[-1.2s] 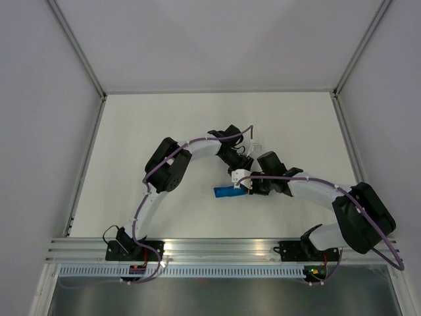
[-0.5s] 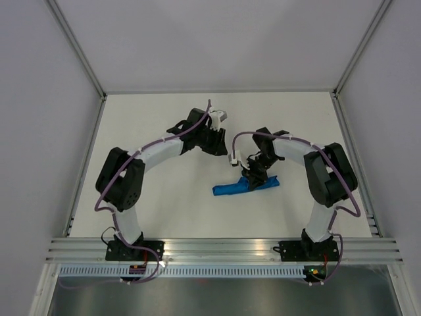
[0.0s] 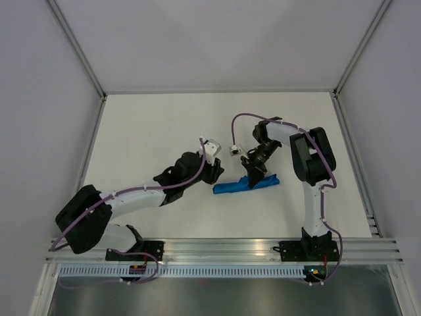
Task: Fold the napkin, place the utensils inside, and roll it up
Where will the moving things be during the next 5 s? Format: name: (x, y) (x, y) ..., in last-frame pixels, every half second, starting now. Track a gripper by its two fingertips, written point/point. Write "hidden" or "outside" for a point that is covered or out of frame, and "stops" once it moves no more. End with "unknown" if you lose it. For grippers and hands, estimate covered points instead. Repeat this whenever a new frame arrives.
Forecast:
blue rolled napkin: (246, 186) (246, 186) (246, 186) (249, 182) (252, 178) (256, 175) (259, 172) (262, 171) (262, 170) (264, 163) (266, 148)
robot's left gripper: (217, 164)/(223, 169) (248, 182)/(251, 191) (247, 184)/(249, 192) (248, 184)/(248, 186) (249, 179)/(249, 180) (257, 171)/(258, 172) (262, 170)/(263, 171) (263, 170)/(264, 171) (261, 170)/(265, 173) (259, 169)/(266, 173) (248, 159)/(255, 163)
robot's right gripper: (250, 187)/(249, 185) (250, 186)/(249, 184) (249, 186)/(249, 185) (250, 186)/(250, 183) (251, 164)/(254, 157) (282, 138)/(292, 136) (276, 162)/(287, 163) (268, 160)/(279, 163) (267, 155)/(272, 156) (266, 145)/(271, 145) (265, 132)/(270, 131)

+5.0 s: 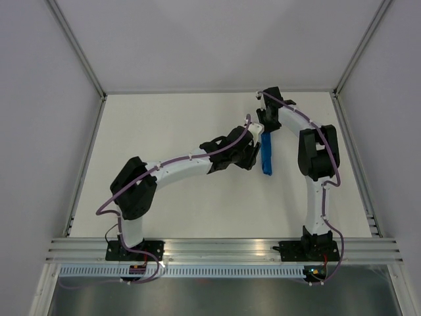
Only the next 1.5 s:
robot's left gripper: (248, 159)/(255, 163) (242, 162)/(249, 166) (241, 161)/(248, 165) (231, 148)/(238, 152)
robot's right gripper: (265, 132)/(270, 131) (261, 128)/(268, 126) (259, 126)/(269, 122) (285, 105)/(299, 102)

